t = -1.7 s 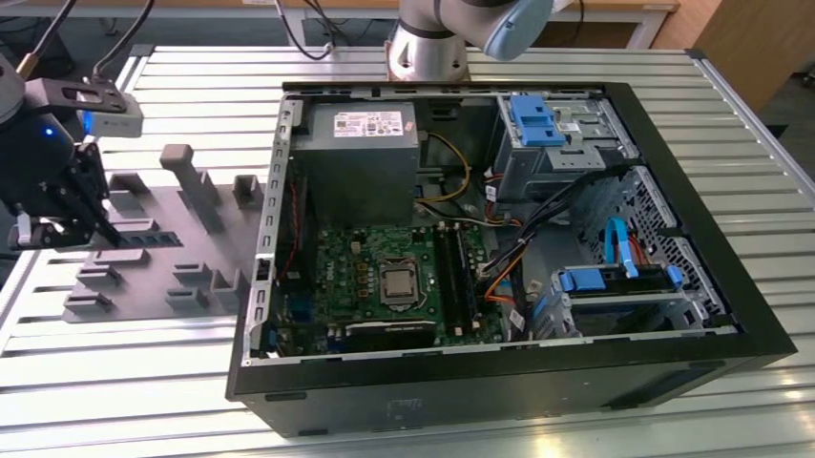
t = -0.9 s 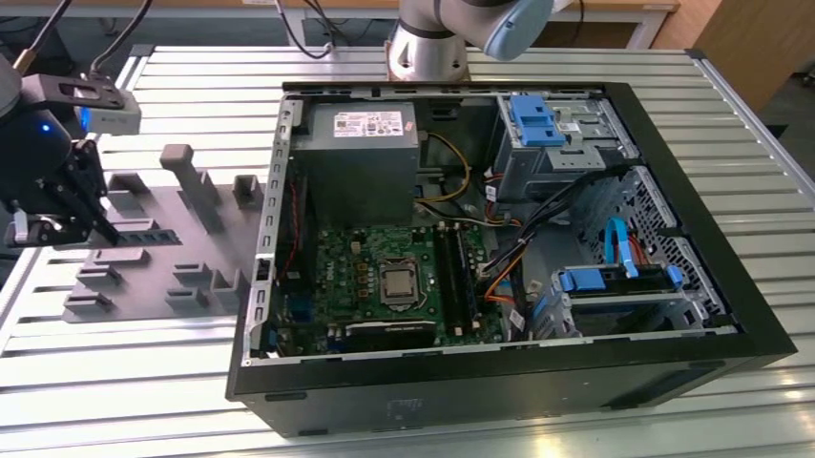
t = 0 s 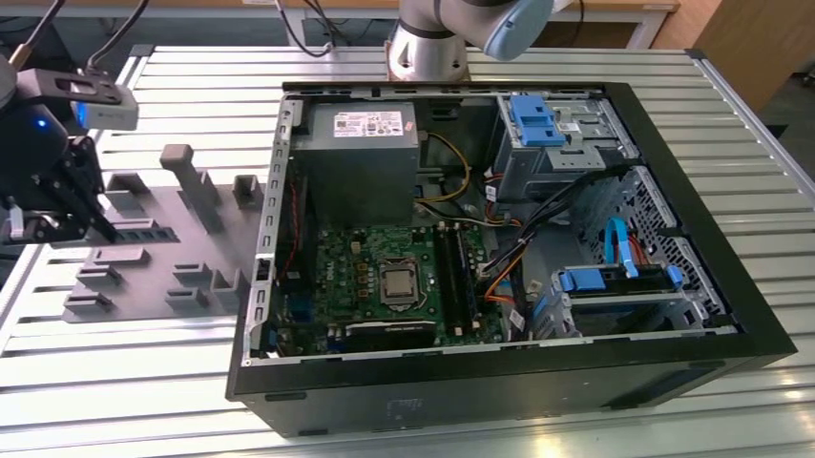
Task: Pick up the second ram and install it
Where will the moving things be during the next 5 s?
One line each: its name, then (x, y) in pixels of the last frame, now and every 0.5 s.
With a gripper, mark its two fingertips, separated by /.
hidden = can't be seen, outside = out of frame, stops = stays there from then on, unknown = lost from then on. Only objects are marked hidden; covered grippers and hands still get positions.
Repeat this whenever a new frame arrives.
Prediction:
green RAM stick: (94, 238) (93, 236) (91, 234) (90, 232) (88, 230) (86, 228) (85, 226) (85, 226) (84, 225) (81, 222) (78, 219)
gripper: (110, 241)/(109, 244) (109, 240)/(108, 242) (107, 238)/(106, 241) (106, 236)/(105, 239) (104, 234)/(103, 237) (102, 232)/(101, 235) (99, 230)/(98, 232) (99, 229)/(98, 232) (99, 229)/(98, 232) (98, 228)/(97, 231) (95, 224)/(93, 227)

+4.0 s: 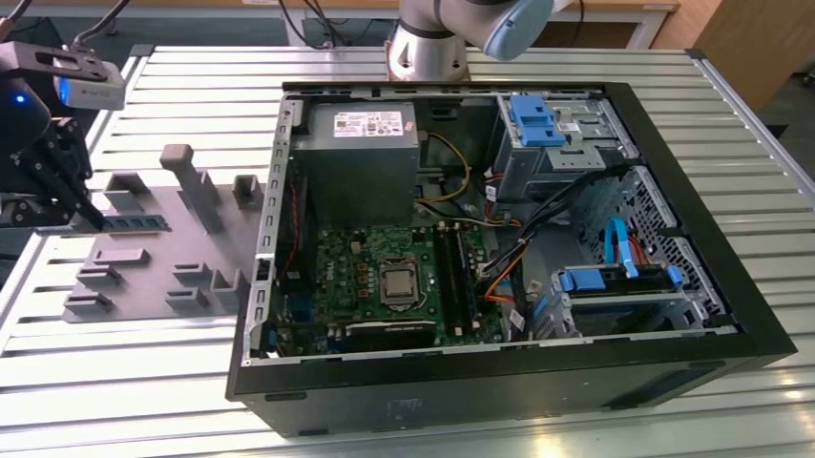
green RAM stick: (84, 225) (81, 222) (78, 219) (75, 216) (72, 212) (69, 209) (66, 205) (62, 201) (59, 197) stops
gripper: (99, 229)/(98, 232) (98, 228)/(97, 231) (95, 224)/(93, 227) (91, 220)/(89, 223) (87, 217)/(86, 220) (84, 213)/(83, 216) (80, 209)/(79, 212) (77, 206)/(75, 209) (74, 202)/(72, 205) stops

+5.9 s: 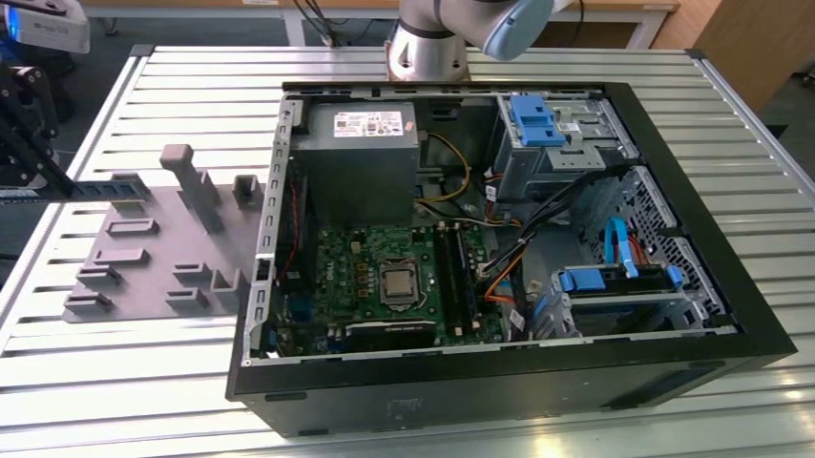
green RAM stick: (55, 193) (53, 191) (50, 188) (47, 184) (43, 180) (39, 175) (34, 170) (28, 162) (24, 157) stops
gripper: (70, 198)/(68, 201) (68, 195)/(66, 199) (65, 192)/(63, 196) (62, 189)/(60, 192) (58, 185)/(56, 188) (54, 181)/(53, 185) (50, 176)/(48, 180) (42, 168)/(40, 171) stops

